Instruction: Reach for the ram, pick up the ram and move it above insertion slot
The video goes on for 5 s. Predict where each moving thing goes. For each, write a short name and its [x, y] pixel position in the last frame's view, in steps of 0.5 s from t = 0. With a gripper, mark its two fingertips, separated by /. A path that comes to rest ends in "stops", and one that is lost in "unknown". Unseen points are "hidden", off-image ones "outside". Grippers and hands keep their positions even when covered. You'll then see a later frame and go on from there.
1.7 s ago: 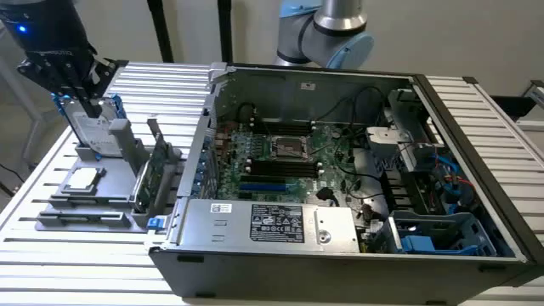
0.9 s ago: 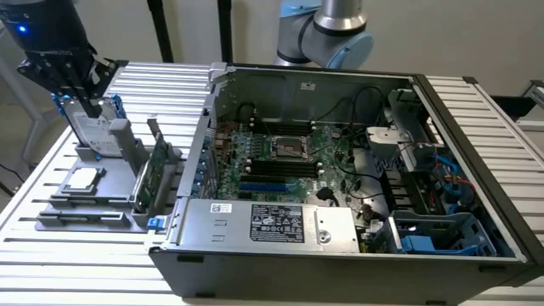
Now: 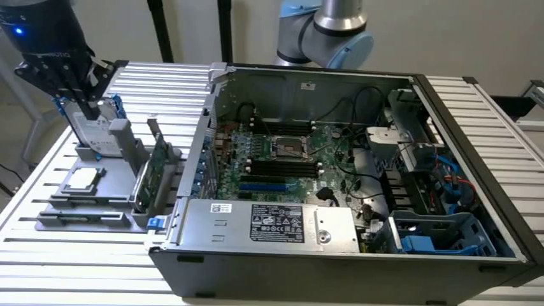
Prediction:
gripper: [96, 116]/[95, 116] [89, 123]/[89, 123] [79, 130]/[79, 130] [68, 140]/[68, 140] [58, 151]/[58, 151] [53, 157]/[53, 157] stops

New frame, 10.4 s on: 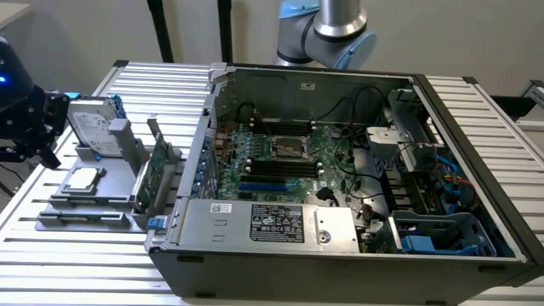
gripper: [53, 165]/[53, 165] [53, 165]/[53, 166] [53, 166]/[53, 166] [54, 166]/[53, 167] [54, 167]/[54, 167] [54, 167]/[54, 167] [58, 162]/[50, 172] [60, 162]/[50, 176] [61, 166]/[50, 180] [61, 170]/[52, 184] [63, 175]/[54, 189]

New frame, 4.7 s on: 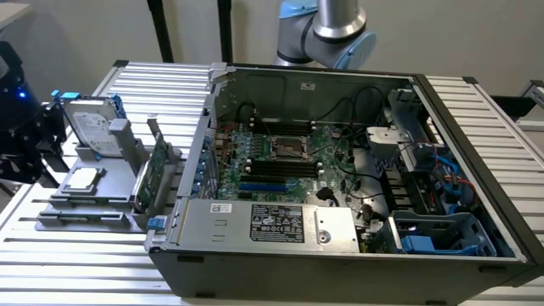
gripper: [62, 172]/[53, 186] [64, 177]/[55, 191] [66, 181]/[58, 196] [68, 185]/[60, 200] [71, 189]/[64, 203] [74, 193]/[67, 207] [77, 196]/[70, 210] [79, 199]/[72, 214] [81, 203]/[74, 217] [83, 206]/[77, 220] [86, 209]/[80, 223]

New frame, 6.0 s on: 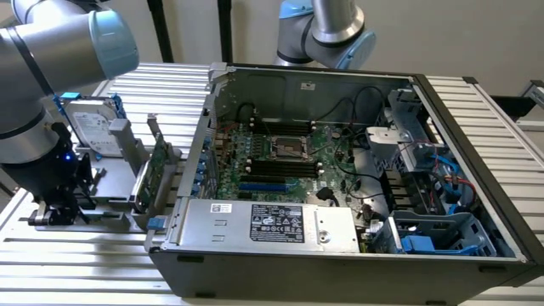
gripper: [87, 211]/[81, 225] [88, 211]/[82, 225] [88, 212]/[82, 226] [87, 214]/[83, 223] [86, 218]/[85, 220] [85, 218]/[85, 219] [86, 218]/[85, 219] [86, 218]/[85, 219] [86, 218]/[85, 219] [85, 217]/[84, 219] [81, 212]/[80, 213]

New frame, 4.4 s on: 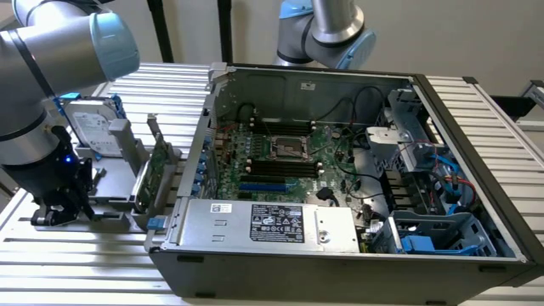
green RAM stick: [82, 218] [77, 211] [73, 205] [68, 198] [63, 191] [60, 182] [63, 172] [67, 162] [72, 150] [80, 140] [84, 134]
gripper: [85, 218]/[85, 219] [82, 213]/[81, 215] [77, 206]/[76, 207] [71, 198]/[70, 199] [66, 189]/[65, 191] [65, 180]/[64, 182] [69, 170]/[68, 172] [75, 160]/[74, 161] [83, 148]/[82, 150] [91, 136]/[90, 138] [104, 129]/[103, 131]

